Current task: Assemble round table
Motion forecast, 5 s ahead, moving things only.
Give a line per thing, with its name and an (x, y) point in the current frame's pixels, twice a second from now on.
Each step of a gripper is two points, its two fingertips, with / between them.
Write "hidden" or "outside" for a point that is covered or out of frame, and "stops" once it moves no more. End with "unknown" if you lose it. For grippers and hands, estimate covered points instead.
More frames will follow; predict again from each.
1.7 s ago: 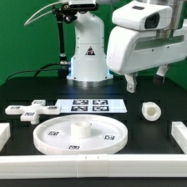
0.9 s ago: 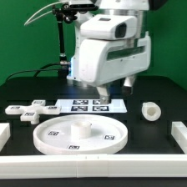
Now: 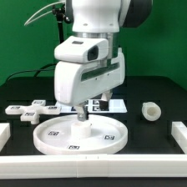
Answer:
white round tabletop: (80, 135) (80, 135) (80, 136) (79, 136) (93, 137) (106, 138) (120, 139) (125, 140) (129, 140) stops
gripper: (84, 120)/(100, 111) (73, 131)/(90, 120) (70, 138)/(87, 126) (73, 136)/(84, 129) (75, 136)/(85, 129) (102, 138)/(111, 130) (114, 140)/(122, 132) (123, 141)/(130, 133) (122, 144)/(133, 131) (115, 128)/(128, 117) (119, 114)/(137, 107)

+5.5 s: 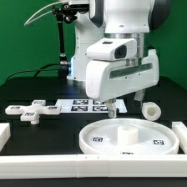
white cylindrical table leg: (151, 111) (151, 111) (151, 111) (151, 111) (151, 111) (151, 111) (151, 111) (151, 111) (151, 111) (150, 109) (150, 93)
gripper: (116, 116)/(135, 109) (121, 108)/(149, 105) (131, 108)/(160, 105) (138, 106)/(165, 104) (139, 102)/(167, 101) (137, 103)/(164, 102) (138, 110)/(164, 109) (137, 113)/(163, 113) (141, 116)/(160, 115) (142, 115)/(159, 115) (140, 91)/(157, 88)

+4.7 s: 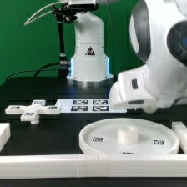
white cylindrical table leg: (150, 104) (150, 86) (153, 86) (154, 92) (149, 86) (140, 91) (131, 93) (129, 97) (129, 100) (130, 103) (130, 107)
gripper: (141, 108)/(158, 106) (141, 92)/(158, 89) (144, 93)/(161, 88) (150, 95)/(169, 91) (142, 81)/(162, 77) (135, 82)/(156, 80) (122, 77)/(143, 78) (121, 82)/(141, 82) (121, 86)/(140, 86) (123, 90)/(142, 90) (123, 94)/(142, 94)

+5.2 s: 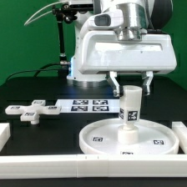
white cylindrical table leg: (131, 108) (130, 111) (130, 111) (129, 111) (129, 111) (129, 111) (129, 111) (129, 111) (129, 111) (128, 111) (127, 111)
gripper: (122, 96)/(142, 95) (122, 99)/(141, 99) (115, 99)/(145, 99) (110, 85)/(142, 86) (110, 85)/(141, 86) (120, 90)/(150, 87) (123, 92)/(153, 87) (118, 95)/(149, 91) (113, 103)/(143, 99) (121, 102)/(139, 99) (121, 102)/(139, 99)

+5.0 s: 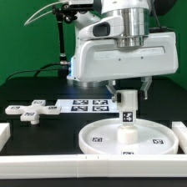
white round tabletop: (129, 140) (130, 138) (129, 135) (129, 135) (129, 135) (129, 135) (129, 135) (129, 135) stops
white cylindrical table leg: (127, 111) (130, 110) (133, 108) (134, 108) (134, 108) (134, 108) (133, 108) (133, 107) (131, 107) (129, 106) (127, 106)
gripper: (121, 102)/(139, 99) (121, 104)/(141, 103) (122, 106)/(141, 106) (123, 104)/(154, 103) (121, 106)/(153, 103) (122, 104)/(154, 101) (126, 105)/(157, 101) (120, 105)/(150, 102) (120, 105)/(141, 103) (119, 105)/(139, 103) (117, 105)/(138, 104)

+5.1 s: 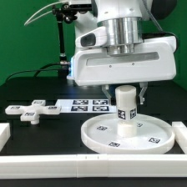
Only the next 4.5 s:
white round tabletop: (128, 134) (128, 135) (129, 137) stops
white cylindrical table leg: (127, 106) (126, 107) (128, 109) (128, 109) (127, 110) (130, 110) (132, 110) stops
gripper: (116, 105)/(136, 104) (121, 104)/(138, 105) (123, 105)/(134, 107) (126, 105)/(129, 108) (128, 105)/(127, 109) (126, 105)/(131, 109) (121, 107)/(138, 108) (125, 107)/(154, 105) (119, 109)/(151, 105) (123, 105)/(151, 100)

